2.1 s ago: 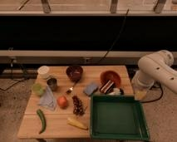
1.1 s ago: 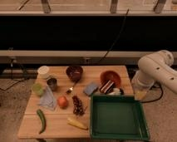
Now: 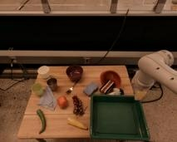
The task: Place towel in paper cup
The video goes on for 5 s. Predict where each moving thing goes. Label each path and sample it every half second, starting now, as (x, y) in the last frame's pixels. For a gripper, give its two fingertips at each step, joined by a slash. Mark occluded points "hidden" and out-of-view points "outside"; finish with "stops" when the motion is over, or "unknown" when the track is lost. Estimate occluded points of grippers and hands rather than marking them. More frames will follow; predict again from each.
robot's right gripper: (136, 100)/(131, 84) (136, 100)/(131, 84) (136, 100)/(131, 84) (133, 101)/(127, 84) (113, 100)/(106, 84) (92, 96)/(83, 83) (84, 97)/(74, 85) (83, 96)/(72, 84) (75, 88)/(63, 79) (67, 87)/(54, 81) (62, 94)/(48, 88)

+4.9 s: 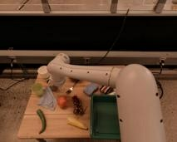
light blue towel: (48, 100) (48, 100) (48, 100) (48, 100) (48, 100) (49, 100) (50, 100) (51, 93) (51, 82) (50, 75) (51, 74)
robot's right gripper: (63, 93)/(49, 87) (60, 97)/(46, 92) (58, 98)/(44, 95) (56, 99)/(42, 98) (57, 100)/(43, 99) (53, 101)/(47, 101) (51, 100)/(50, 100) (52, 94)/(51, 93) (52, 82)/(51, 81) (51, 74)/(50, 73) (51, 74)/(50, 73)

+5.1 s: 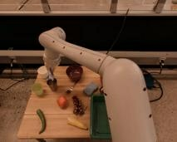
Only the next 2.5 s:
light blue towel: (51, 74) (49, 67) (44, 67) (43, 69) (43, 71) (42, 72)
robot's right gripper: (51, 73)/(50, 73) (51, 66)/(50, 65) (44, 66)/(43, 66) (48, 68)/(39, 65) (51, 71)/(34, 65) (51, 71)/(34, 65)

